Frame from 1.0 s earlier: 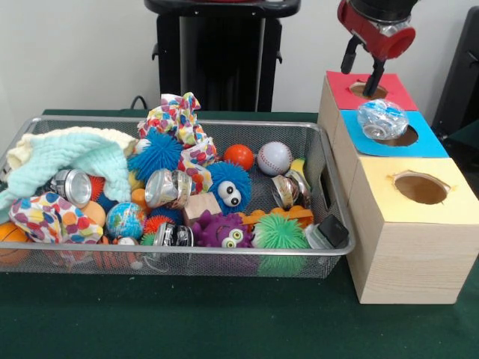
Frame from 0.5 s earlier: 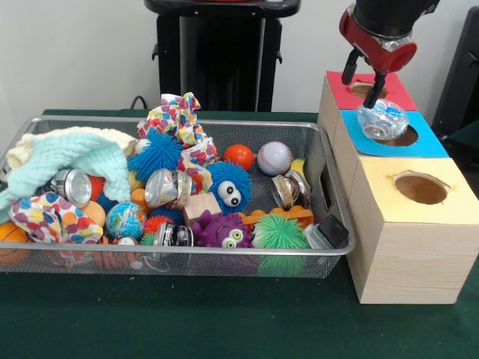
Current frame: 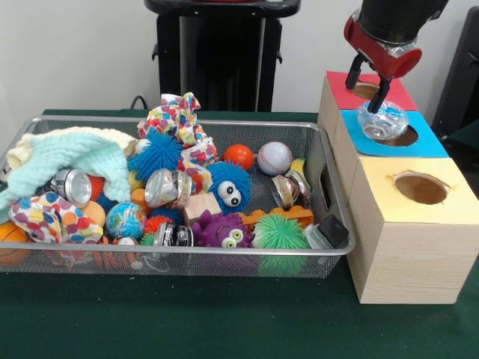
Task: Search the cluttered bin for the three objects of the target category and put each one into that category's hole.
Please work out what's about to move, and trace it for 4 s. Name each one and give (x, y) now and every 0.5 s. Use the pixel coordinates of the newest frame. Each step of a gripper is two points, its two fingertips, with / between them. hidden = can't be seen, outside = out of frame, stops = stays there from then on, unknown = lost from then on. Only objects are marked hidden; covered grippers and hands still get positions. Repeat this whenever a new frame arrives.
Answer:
gripper: (364, 105)/(347, 88) (362, 109)/(345, 91) (364, 133)/(347, 117) (367, 138)/(350, 122) (366, 138)/(349, 121) (371, 110)/(354, 93) (384, 80)/(364, 63) (324, 85)/(305, 66) (253, 105)/(238, 85)

